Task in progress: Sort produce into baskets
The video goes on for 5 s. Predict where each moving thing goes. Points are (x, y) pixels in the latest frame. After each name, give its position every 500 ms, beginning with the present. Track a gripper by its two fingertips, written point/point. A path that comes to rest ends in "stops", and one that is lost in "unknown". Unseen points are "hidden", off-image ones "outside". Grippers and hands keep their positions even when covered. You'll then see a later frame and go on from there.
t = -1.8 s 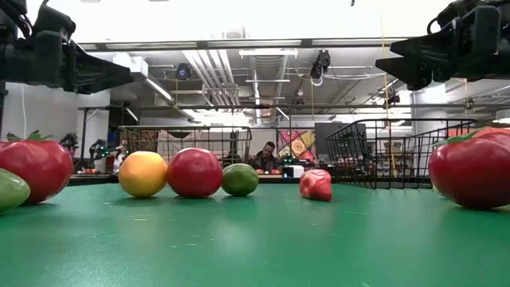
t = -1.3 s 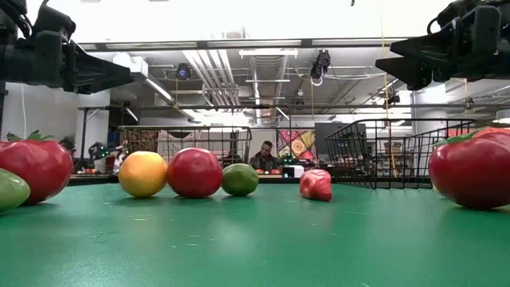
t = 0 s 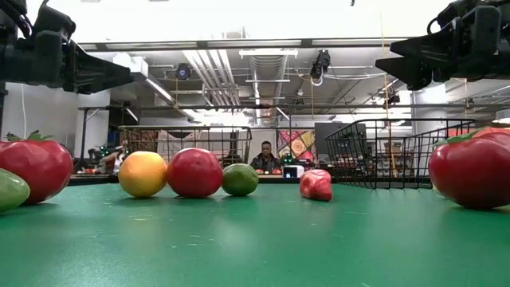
robot's left gripper: (133, 78)/(128, 72) (133, 78)/(128, 72) (133, 75)/(126, 49) (138, 45)/(117, 2) (152, 35)/outside outside (176, 21)/outside (140, 90)/(150, 74) (129, 115)/(149, 110) (134, 135)/(156, 135) (128, 161)/(149, 171)
robot's right gripper: (390, 51)/(376, 64) (390, 51)/(376, 64) (390, 51)/(376, 64) (393, 29)/(376, 54) outside (402, 12)/(387, 39) (406, 43)/(402, 70) (416, 17)/(411, 50) (414, 16)/(409, 49) (420, 13)/(412, 49) (420, 13)/(412, 49)

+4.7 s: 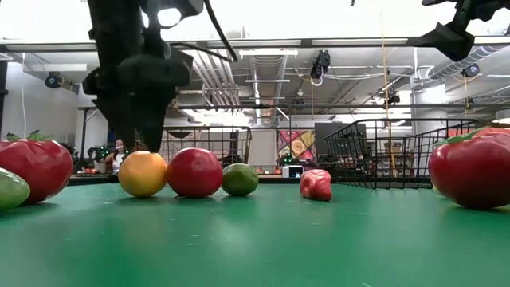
yellow lemon: (143, 174) (145, 174) (146, 174) (153, 174) (158, 174) (161, 174) (162, 174) (164, 174) (163, 135) (227, 73) (328, 17)
robot's left gripper: (131, 148)/(153, 154) (128, 165)/(146, 175) (129, 167)/(142, 174) (132, 168)/(140, 172) (140, 146)/(147, 148) (170, 139)/(168, 145) (166, 162)/(164, 172) (168, 171)/(168, 179) (152, 160)/(150, 169) (255, 17)/(266, 5) (321, 18)/(337, 5)
robot's right gripper: (420, 13)/(412, 49) (420, 13)/(412, 49) (420, 13)/(411, 49) (420, 13)/(411, 49) (420, 14)/(411, 50) (420, 16)/(411, 51) (417, 23)/(409, 57) (414, 27)/(407, 61) (414, 26)/(407, 59) outside/(395, 16) outside

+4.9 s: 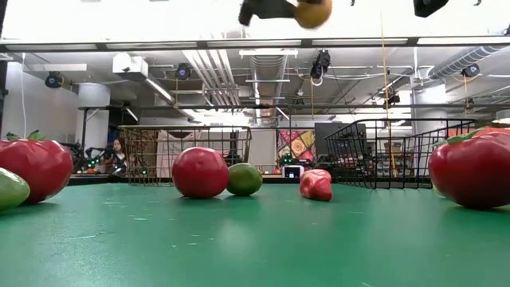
yellow lemon: (313, 10) (385, 42) (395, 67) (400, 58) (407, 91) (416, 134) (419, 169) (403, 171) (387, 172) stops
robot's left gripper: (307, 13)/outside (375, 41)/(395, 32) (383, 64)/(402, 57) (393, 48)/(412, 39) (359, 105)/(377, 102) (356, 109)/(378, 106) (315, 50)/(330, 51) (215, 6)/outside (169, 3)/outside (169, 9)/outside (151, 30)/(154, 20)
robot's right gripper: outside outside outside outside outside outside outside/(392, 15) (371, 2)/(378, 36) (312, 18)/(320, 44) (287, 103)/(308, 105) (307, 153)/(339, 147)

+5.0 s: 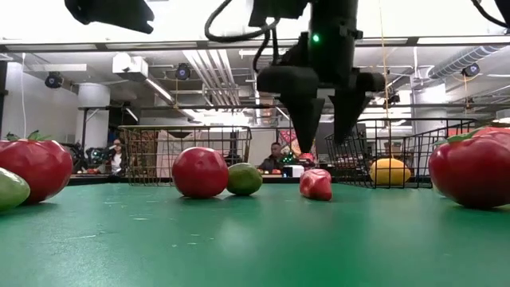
red chili pepper: (316, 185) (316, 185) (302, 172) (267, 140) (232, 108) (209, 111) (194, 138) (178, 165) (171, 177) stops
robot's left gripper: (151, 30)/(154, 20) (150, 31)/(152, 21) (150, 31)/(152, 22) (150, 32)/(152, 24) (144, 31)/(149, 18) (142, 28)/(149, 15) (140, 40)/(145, 26) (127, 48)/(129, 29) (104, 56)/(102, 28) (68, 104)/(46, 86) (43, 127)/(17, 123)
robot's right gripper: (307, 153)/(339, 147) (300, 187)/(337, 183) (314, 194)/(330, 192) (289, 111)/(296, 114) (226, 88)/(230, 90) (224, 106)/(229, 107) (223, 103)/(232, 107) (250, 44)/(259, 55) outside/(314, 9) (342, 3)/(337, 28) (339, 1)/(334, 28)

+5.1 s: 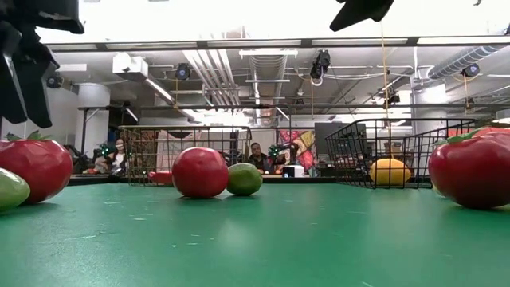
red tomato with green stem: (30, 171) (34, 171) (45, 171) (53, 155) (127, 23) hidden hidden hidden hidden hidden hidden
robot's left gripper: (42, 128)/(18, 124) (37, 167)/(15, 169) (47, 170)/(32, 174) (61, 151)/(45, 150) (136, 30)/(117, 2) outside outside outside outside outside outside
robot's right gripper: (339, 2)/(334, 28) (341, 2)/(335, 30) (340, 1)/(335, 29) (341, 4)/(336, 32) outside/(302, 0) outside outside outside outside outside outside

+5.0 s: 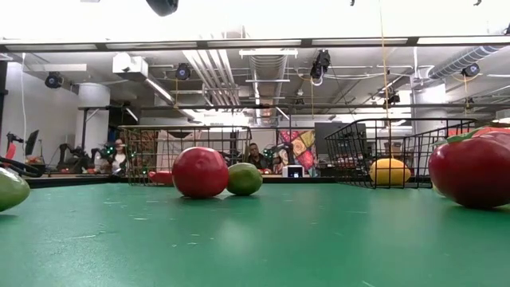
red tomato with green stem: hidden hidden hidden hidden (363, 120) (378, 132) (403, 153) (422, 169) stops
robot's left gripper: outside outside (193, 29)/outside (194, 42)/outside (193, 43)/outside (191, 47)/(196, 2) (191, 47)/(197, 3) (191, 48)/(197, 5) (176, 59)/(175, 25) (162, 64)/(152, 39) (156, 61)/(144, 33)
robot's right gripper: outside outside outside (362, 70)/(383, 67) (359, 109)/(378, 104) (356, 127)/(376, 121) (348, 127)/(367, 124) (340, 114)/(359, 114) (330, 61)/(334, 80) (296, 61)/(292, 70) (271, 130)/(271, 126)

